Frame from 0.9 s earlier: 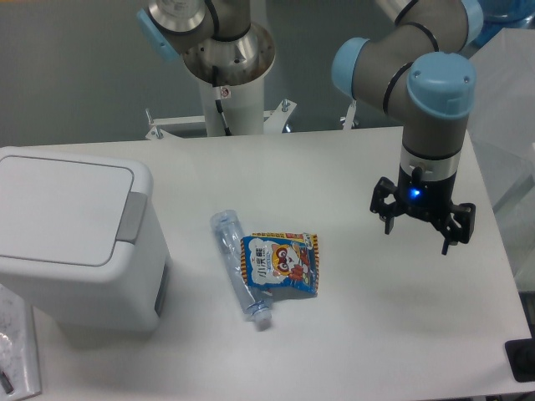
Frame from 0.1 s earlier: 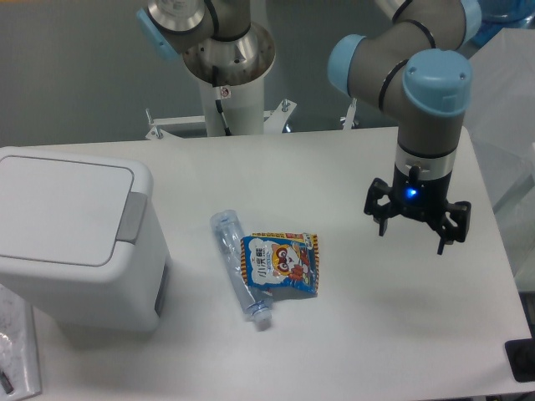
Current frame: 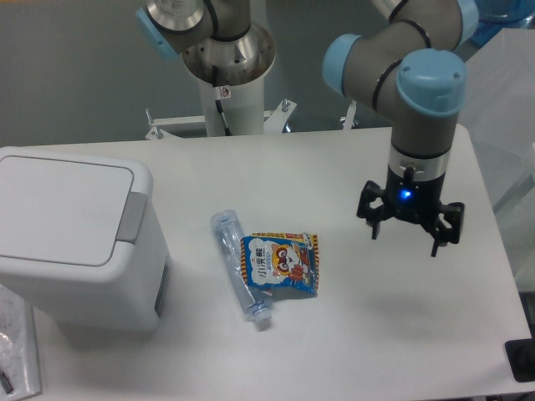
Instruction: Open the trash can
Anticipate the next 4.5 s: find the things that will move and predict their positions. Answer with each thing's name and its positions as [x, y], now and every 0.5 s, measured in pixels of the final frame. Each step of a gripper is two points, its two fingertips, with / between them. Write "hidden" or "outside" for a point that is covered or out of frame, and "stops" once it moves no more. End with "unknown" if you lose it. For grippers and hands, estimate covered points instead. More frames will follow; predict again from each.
white trash can lid: [60, 210] [60, 210] [60, 210] [60, 210] [60, 210] [60, 210] [26, 185] [5, 171] stops
gripper: [436, 250]/[381, 234] [370, 268]/[309, 259] [266, 285]/[199, 274] [207, 224]/[140, 211] [206, 238]/[142, 226] [204, 243]/[141, 231] [203, 244]/[141, 232] [212, 242]/[145, 229] [323, 266]/[261, 256] [418, 256]/[362, 250]

